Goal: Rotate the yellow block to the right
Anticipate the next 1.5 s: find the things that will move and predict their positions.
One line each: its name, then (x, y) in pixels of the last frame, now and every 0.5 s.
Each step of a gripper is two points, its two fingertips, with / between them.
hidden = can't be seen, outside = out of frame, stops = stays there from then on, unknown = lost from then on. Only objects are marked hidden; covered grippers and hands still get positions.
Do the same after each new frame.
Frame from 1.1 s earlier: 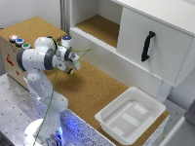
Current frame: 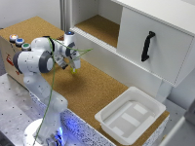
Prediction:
yellow block: (74, 71) (75, 72) (76, 73) (76, 74)
gripper: (74, 67)/(73, 65) (75, 68)/(75, 65) (75, 71)/(77, 68) (76, 71)/(78, 68)

